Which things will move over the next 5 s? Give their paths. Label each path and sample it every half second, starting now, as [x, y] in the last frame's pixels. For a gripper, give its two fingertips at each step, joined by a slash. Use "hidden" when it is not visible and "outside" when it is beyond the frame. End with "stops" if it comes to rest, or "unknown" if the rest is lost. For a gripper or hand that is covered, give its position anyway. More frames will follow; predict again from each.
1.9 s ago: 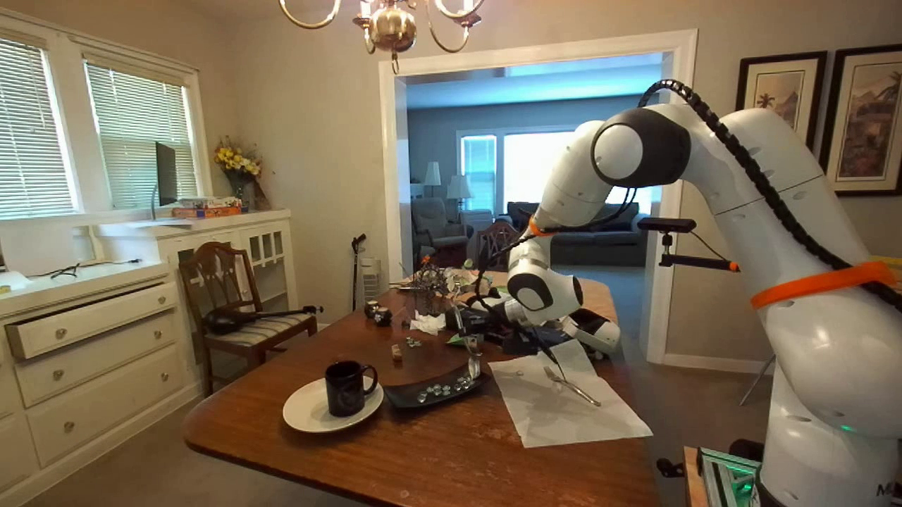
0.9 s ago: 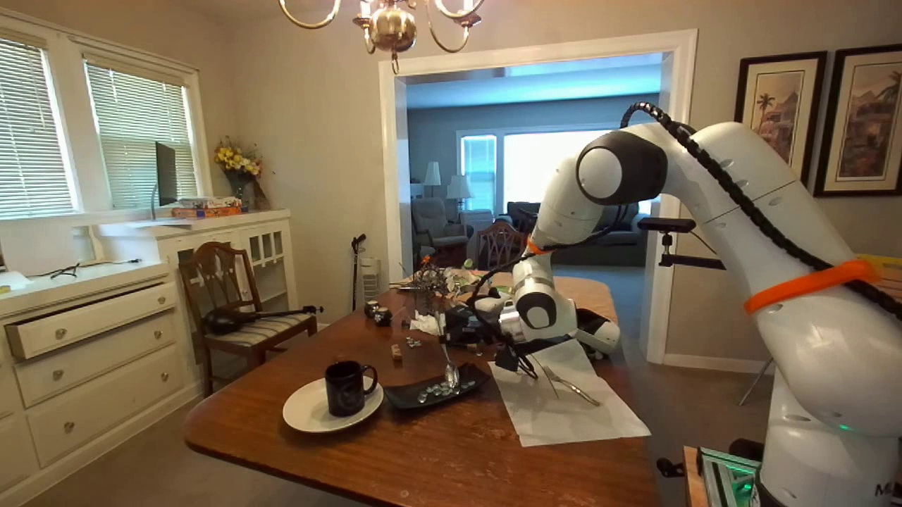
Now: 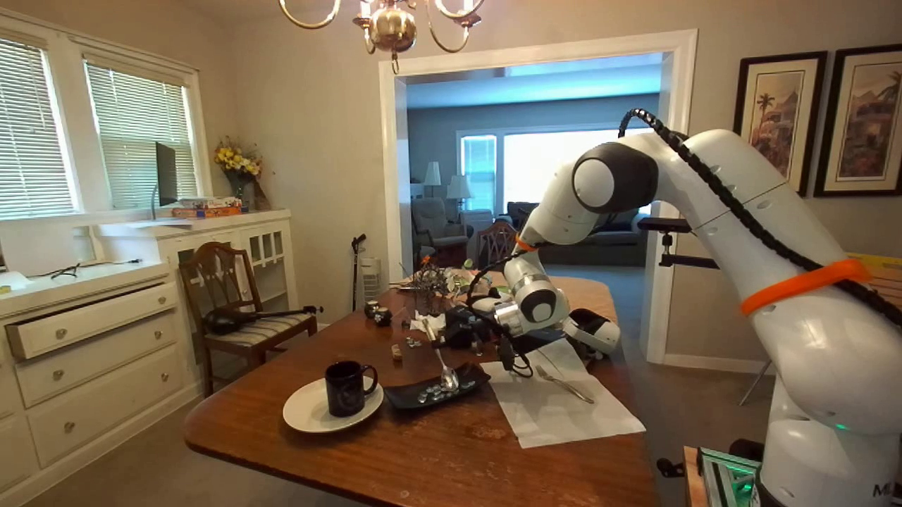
metal spoon: [440, 358] [448, 353] [456, 349] [459, 345] [443, 343] [424, 348] [415, 355] stops
gripper: [433, 349]/[432, 348] [441, 343]/[440, 342] [445, 333]/[444, 333] [445, 331]/[445, 331] [433, 331]/[432, 331] [413, 340]/[413, 340] [405, 354]/[406, 355] stops

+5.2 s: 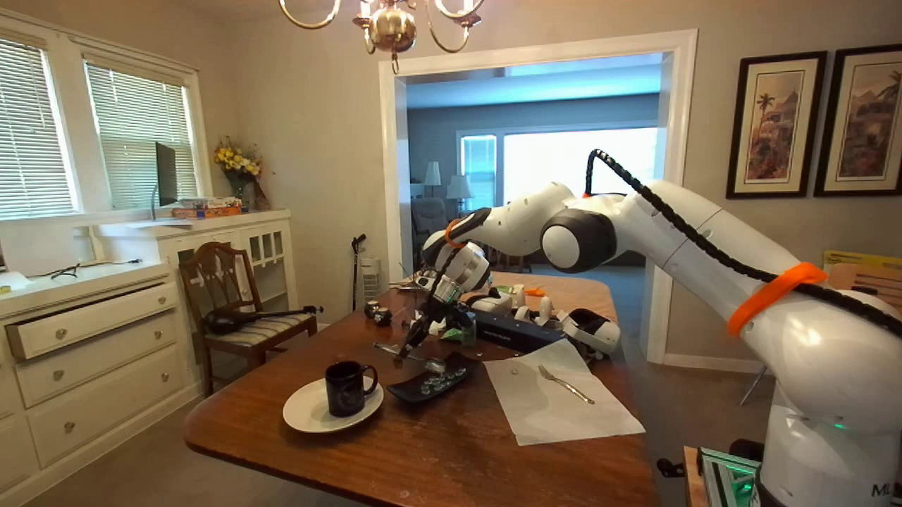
gripper: [402, 358]/[403, 358] [408, 351]/[408, 351] [414, 352]/[414, 352] [413, 359]/[413, 359] [409, 361]/[409, 361] [414, 358]/[414, 359] [414, 355]/[414, 356] [406, 359]/[406, 359] [399, 363]/[399, 363] [395, 366]/[395, 366] [396, 376]/[396, 376]

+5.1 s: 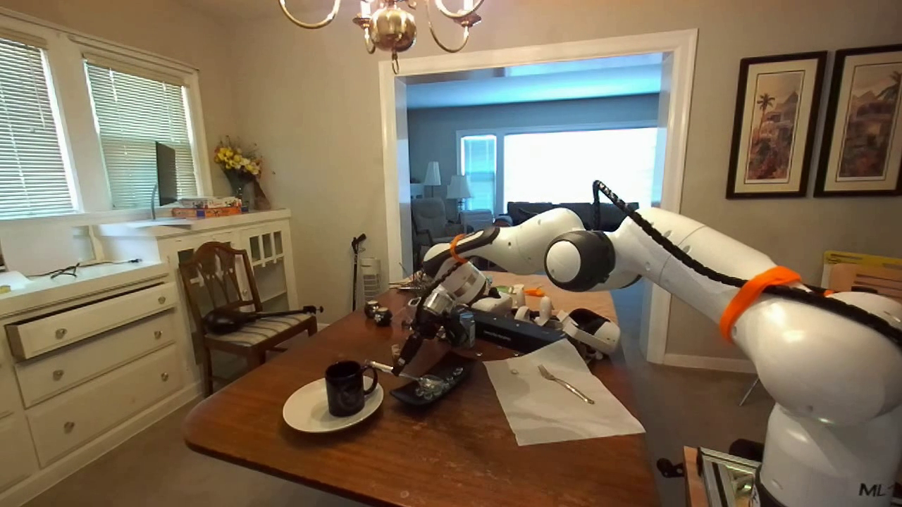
metal spoon: [407, 375] [408, 378] [412, 368] [415, 350] [412, 330] [410, 323] [409, 322] [401, 317] [385, 308] [378, 305] [376, 304]
gripper: [396, 377]/[396, 377] [396, 380]/[396, 379] [399, 369]/[399, 368] [404, 350]/[404, 349] [398, 326]/[398, 325] [398, 327]/[398, 326] [400, 325]/[400, 324] [389, 316]/[389, 314] [372, 308]/[372, 306] [365, 304]/[365, 303] [365, 304]/[365, 302]

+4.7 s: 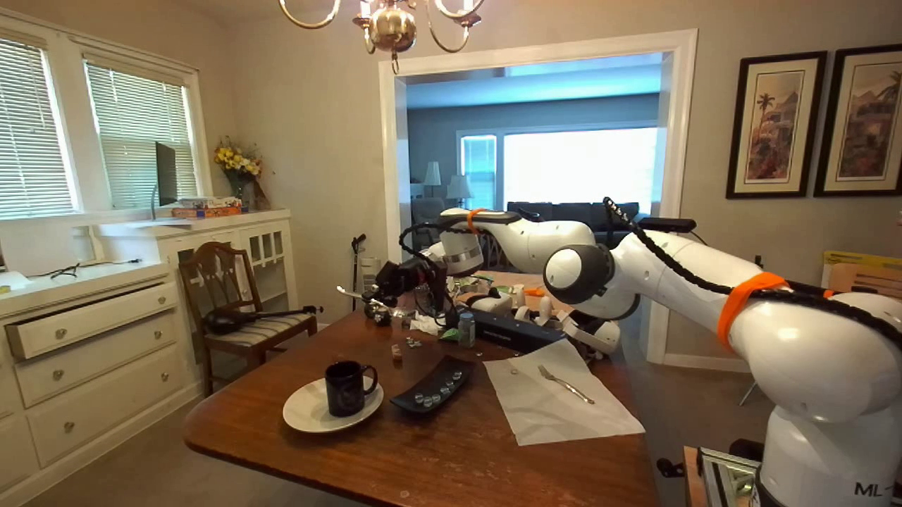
metal spoon: [376, 304] [376, 304] [374, 303] [365, 304] [349, 310] [335, 316] [335, 320] [334, 321] [331, 324] stops
gripper: [365, 304]/[365, 302] [365, 304]/[365, 302] [366, 304]/[366, 303] [354, 304]/[353, 302] [332, 309]/[331, 308] [324, 316]/[323, 314] [323, 318]/[323, 317] [324, 319]/[323, 318] [321, 322]/[320, 321] [319, 326]/[318, 325] [319, 329]/[318, 329]

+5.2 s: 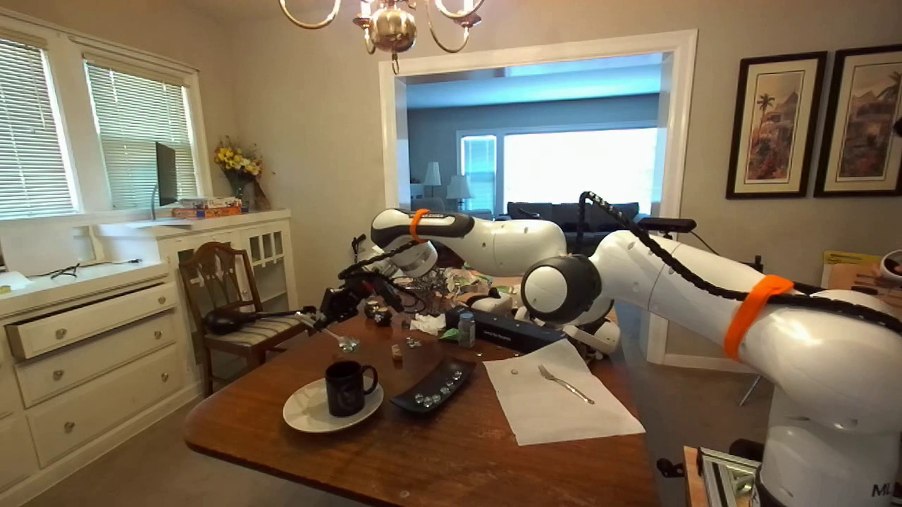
metal spoon: [330, 332] [328, 335] [326, 334] [321, 321] [331, 290] [346, 279] [366, 302] [381, 318] [392, 321] [388, 320] [382, 333]
gripper: [318, 332]/[317, 331] [317, 337]/[316, 337] [316, 335]/[315, 335] [302, 316]/[300, 315] [315, 269]/[315, 267] [337, 282]/[336, 281] [356, 304]/[354, 303] [375, 322]/[374, 321] [396, 322]/[394, 321] [393, 321]/[392, 320] [380, 337]/[378, 336]

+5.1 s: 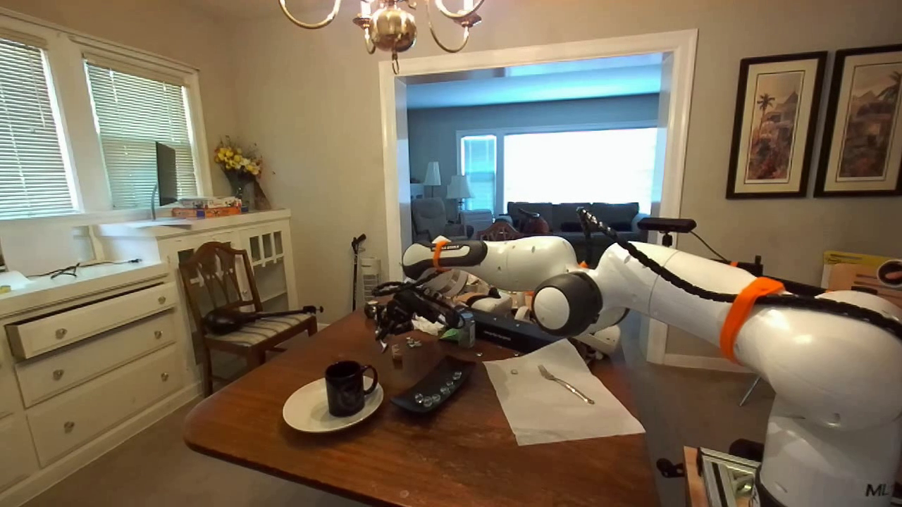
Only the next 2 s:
metal spoon: [381, 338] [382, 348] [383, 357] [385, 366] [385, 367]
gripper: [380, 342]/[378, 341] [383, 357]/[382, 356] [385, 361]/[382, 359] [391, 357]/[372, 347] [396, 333]/[369, 320]

